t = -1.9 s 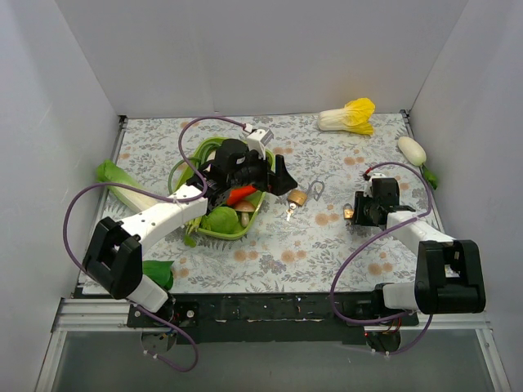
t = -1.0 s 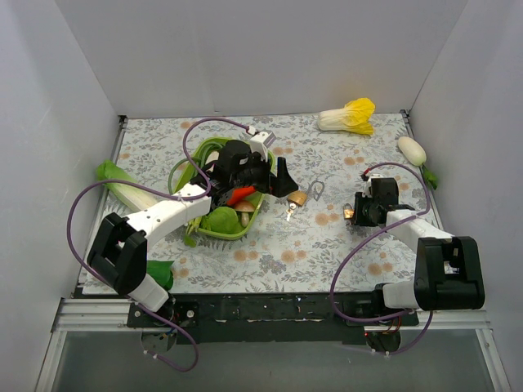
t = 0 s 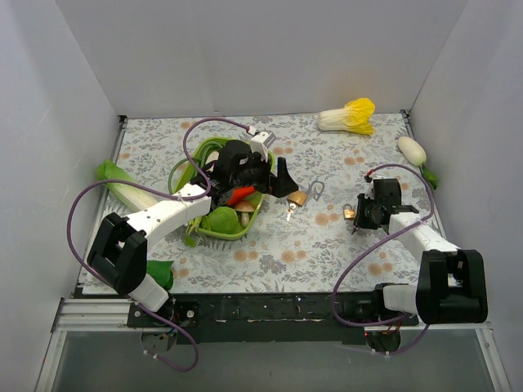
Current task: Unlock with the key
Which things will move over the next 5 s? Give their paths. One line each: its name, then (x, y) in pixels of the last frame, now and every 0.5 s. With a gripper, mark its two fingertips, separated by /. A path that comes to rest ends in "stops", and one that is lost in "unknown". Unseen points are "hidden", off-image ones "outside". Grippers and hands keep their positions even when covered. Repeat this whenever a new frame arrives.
small silver key: (354, 229) (353, 230) (353, 230) (353, 230) (353, 230) (352, 221) (350, 205) (341, 199) stops
robot's left gripper: (277, 179)/(298, 187) (277, 180)/(298, 187) (277, 180)/(298, 187) (278, 180)/(299, 188) (278, 180)/(299, 188) (278, 181)/(299, 189) (287, 193)/(304, 208) (315, 199)/(327, 221) (331, 195)/(344, 215) (337, 199)/(343, 209) (342, 206)/(343, 207)
robot's right gripper: (355, 222)/(358, 222) (350, 224)/(359, 227) (352, 225)/(359, 228) (354, 222)/(358, 225) (356, 223)/(356, 223) (355, 215)/(355, 215) (353, 199)/(353, 199) (344, 193)/(344, 193) stops

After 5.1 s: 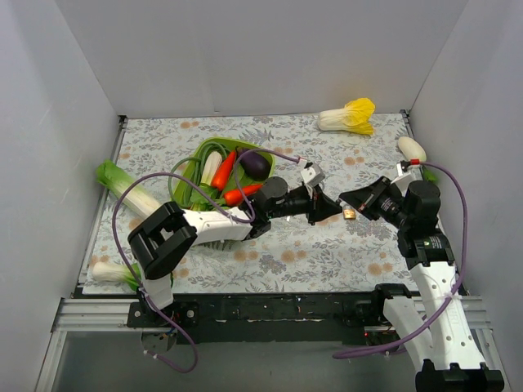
small silver key: (339, 202) (321, 240) (298, 273) (296, 276) (295, 277) (295, 278) (295, 268) (294, 251) (297, 237) (305, 232) (306, 231)
robot's left gripper: (341, 208)/(342, 209) (319, 250)/(319, 251) (294, 280)/(294, 281) (289, 284)/(289, 285) (289, 284)/(289, 285) (289, 284)/(289, 284) (289, 277)/(290, 280) (282, 232)/(291, 246) (295, 218)/(303, 225) (303, 227)/(308, 230) (303, 226)/(306, 227)
robot's right gripper: (341, 194)/(341, 194) (329, 212)/(336, 214) (318, 243)/(323, 242) (300, 263)/(302, 262) (295, 270)/(297, 269) (294, 273)/(295, 273) (295, 270)/(295, 270) (298, 250)/(298, 250) (302, 235)/(302, 235) (307, 228)/(307, 228) (307, 229)/(307, 229)

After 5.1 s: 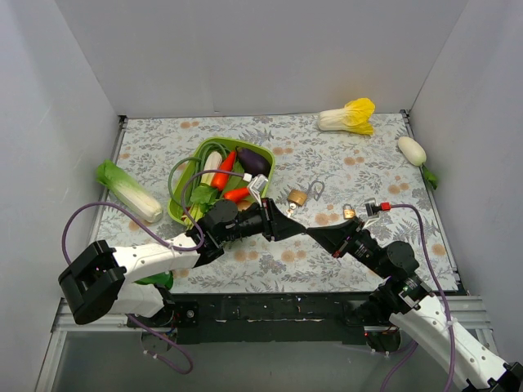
small silver key: (306, 231) (307, 230) (306, 230) (305, 234) (302, 245) (299, 259) (297, 260) (298, 261) (298, 261) (300, 258) (308, 249)
robot's left gripper: (303, 227)/(306, 228) (304, 228)/(305, 228) (305, 225)/(306, 225) (302, 228)/(302, 229) (301, 243)/(301, 244) (297, 254)/(298, 255) (297, 255)/(298, 256) (296, 253)/(298, 259) (294, 244)/(300, 255) (297, 247)/(300, 254) (294, 230)/(304, 242)
robot's right gripper: (307, 229)/(307, 229) (309, 227)/(309, 227) (309, 227)/(309, 227) (309, 230)/(309, 230) (307, 236)/(309, 234) (299, 255)/(301, 251) (299, 259)/(300, 257) (298, 259)/(298, 259) (299, 258)/(299, 258) (299, 257)/(299, 257) (309, 247)/(309, 247)

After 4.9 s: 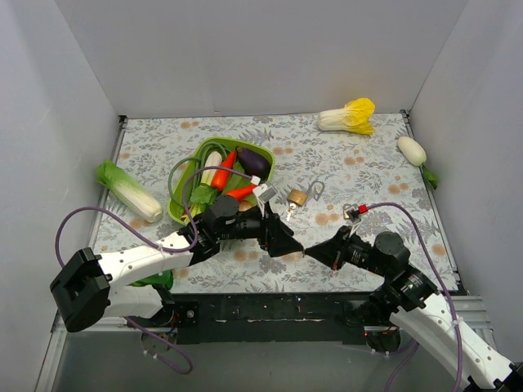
small silver key: (303, 254) (338, 220) (373, 187) (385, 172) (381, 172) (378, 172) (376, 174) (375, 175) (374, 176) (372, 176) (358, 187)
robot's left gripper: (294, 233)/(303, 246) (305, 216)/(321, 222) (330, 217)/(351, 220) (334, 212)/(355, 214) (337, 210)/(355, 213) (338, 210)/(350, 213) (326, 213)/(336, 215) (306, 219)/(320, 221) (303, 219)/(318, 222) (308, 219)/(319, 221) (298, 219)/(308, 218)
robot's right gripper: (305, 250)/(305, 250) (328, 223)/(328, 223) (387, 180)/(387, 180) (386, 175)/(386, 175) (381, 176)/(381, 176) (380, 176)/(380, 176) (378, 178)/(378, 178) (377, 179)/(377, 179) (376, 179)/(376, 179) (376, 179)/(376, 179) (362, 184)/(362, 184)

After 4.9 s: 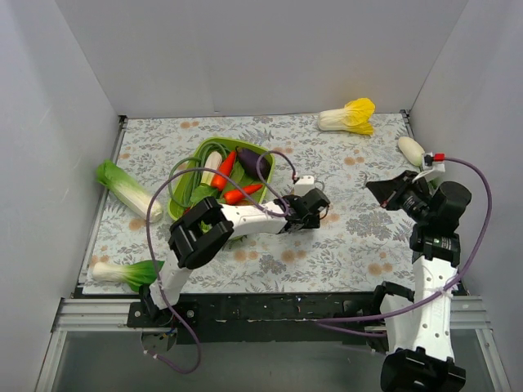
small silver key: (365, 180) (319, 218) (302, 226) (301, 216) (300, 215) (299, 215) (300, 214) (299, 213) (297, 210) stops
robot's left gripper: (303, 219)/(313, 219) (293, 199)/(301, 194) (291, 207)/(298, 201) (293, 204)/(299, 198) stops
robot's right gripper: (367, 182)/(367, 182) (320, 225)/(320, 225) (306, 224)/(306, 224) (302, 215)/(302, 215) (301, 215)/(301, 215) (302, 214)/(302, 214) (303, 213)/(303, 213) (302, 211)/(302, 211) (301, 208)/(301, 208) stops

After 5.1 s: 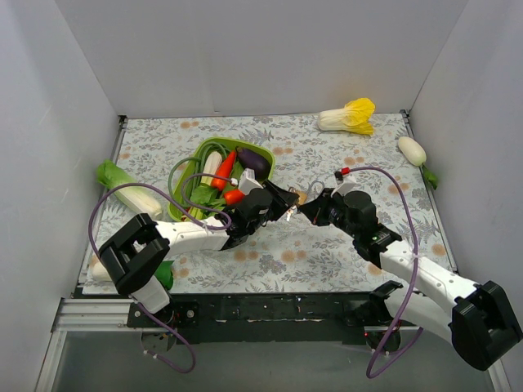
small brass padlock: (295, 203) (297, 203) (301, 210) (304, 215) (305, 215) (305, 216) hidden hidden (302, 209) hidden hidden
small silver key: (296, 208) (297, 208) (301, 214) (303, 218) hidden hidden hidden hidden hidden hidden (304, 225)
robot's left gripper: (292, 202)/(298, 196) (295, 205)/(301, 199) (297, 207)/(303, 201) (300, 213)/(307, 208) stops
robot's right gripper: (300, 206)/(300, 206) (301, 205)/(301, 205) (303, 208)/(303, 208) (306, 221)/(309, 220) (305, 224)/(310, 224) (303, 221)/(309, 220) stops

